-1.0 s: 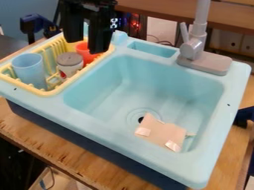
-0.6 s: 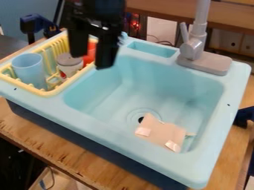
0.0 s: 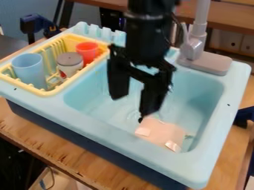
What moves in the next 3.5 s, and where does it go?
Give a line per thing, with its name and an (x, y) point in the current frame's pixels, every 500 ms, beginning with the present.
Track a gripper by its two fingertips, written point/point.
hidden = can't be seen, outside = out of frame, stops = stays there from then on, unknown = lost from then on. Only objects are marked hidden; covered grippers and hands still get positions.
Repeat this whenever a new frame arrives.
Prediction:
beige cloth with tape tabs: (161, 133) (161, 133) (161, 133) (161, 133) (163, 131) (167, 125) (171, 118) (171, 118)
black robot gripper: (119, 98)/(148, 114) (134, 115)/(165, 132) (138, 124)/(169, 141) (142, 134)/(173, 149) (149, 129)/(177, 146) (160, 112)/(184, 131) (170, 91)/(196, 108) (161, 75)/(188, 90)

